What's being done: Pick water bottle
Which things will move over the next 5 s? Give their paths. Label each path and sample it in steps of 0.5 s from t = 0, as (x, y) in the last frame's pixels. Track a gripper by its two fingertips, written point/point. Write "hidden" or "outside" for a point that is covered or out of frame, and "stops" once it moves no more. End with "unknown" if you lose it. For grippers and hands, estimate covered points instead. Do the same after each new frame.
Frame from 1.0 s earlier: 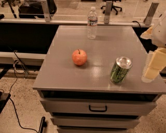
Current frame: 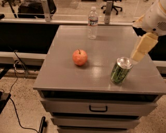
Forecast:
clear plastic water bottle: (92, 24) (92, 24) (92, 24) (92, 24) (92, 24) (92, 24) (92, 24) (92, 24) (92, 24) (93, 22) (95, 20)
robot gripper: (133, 62)/(133, 25) (115, 46)/(120, 14) (107, 41)/(113, 11) (101, 37)/(110, 11) (95, 32)/(107, 11) (91, 29)/(103, 11) (87, 25)/(99, 11) (85, 22)/(96, 11) (85, 21)/(96, 11) (88, 18)/(93, 14) (90, 16)/(94, 12)

